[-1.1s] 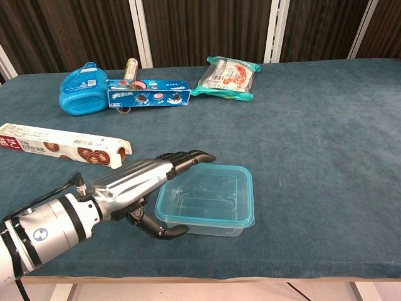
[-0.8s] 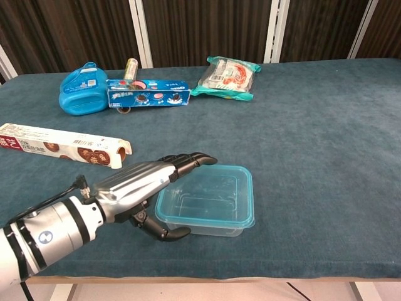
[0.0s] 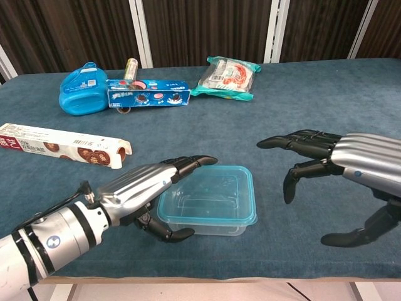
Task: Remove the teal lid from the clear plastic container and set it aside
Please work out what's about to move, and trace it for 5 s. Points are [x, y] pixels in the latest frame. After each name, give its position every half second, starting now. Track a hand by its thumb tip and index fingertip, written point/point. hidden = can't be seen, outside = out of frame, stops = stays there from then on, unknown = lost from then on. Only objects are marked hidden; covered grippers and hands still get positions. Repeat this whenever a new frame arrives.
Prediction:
teal plastic lid: [208, 194] [209, 194] [209, 194] [208, 194] [207, 192] [207, 191] [207, 190] [206, 190] [206, 191] [206, 192] [217, 176]
clear plastic container: [207, 201] [208, 201] [208, 201] [207, 201] [207, 200] [206, 199] [207, 199] [206, 200] [207, 204] [206, 204] [219, 196]
left robot hand: [194, 231]/[217, 161] [195, 231]/[217, 161] [195, 231]/[217, 161] [195, 232]/[217, 161] [193, 231]/[217, 161] [193, 231]/[216, 162] [193, 232]/[215, 163] [192, 234]/[215, 164] [192, 237]/[216, 166] [193, 236]/[217, 163] [197, 217]/[217, 142]
right robot hand: [321, 240]/[288, 203] [274, 230]/[258, 205] [254, 228]/[244, 205] [245, 230]/[237, 208] [244, 227]/[236, 205] [243, 222]/[236, 199] [243, 217]/[237, 193] [239, 210]/[232, 187] [235, 211]/[227, 192] [232, 215]/[228, 200] [235, 201]/[238, 188]

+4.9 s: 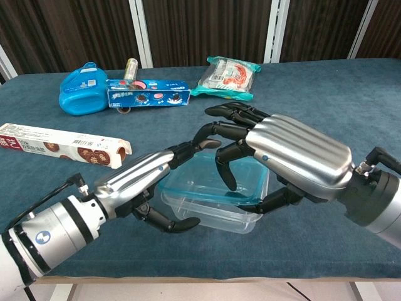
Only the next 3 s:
teal plastic lid: [214, 177] [228, 168] [293, 96] [310, 139] [315, 164] [313, 168] [313, 168]
clear plastic container: [216, 194] [229, 207] [219, 208] stops
left robot hand: [199, 220]/[221, 144] [189, 204]/[202, 131] [150, 155]/[163, 90] [126, 153]/[142, 87] [95, 151]/[115, 84] [66, 150]/[92, 83] outside
right robot hand: [237, 206]/[234, 189] [228, 182]/[257, 180] [292, 111]/[322, 110] [309, 160]/[305, 137] [347, 176]/[314, 120] [392, 154]/[359, 102] outside

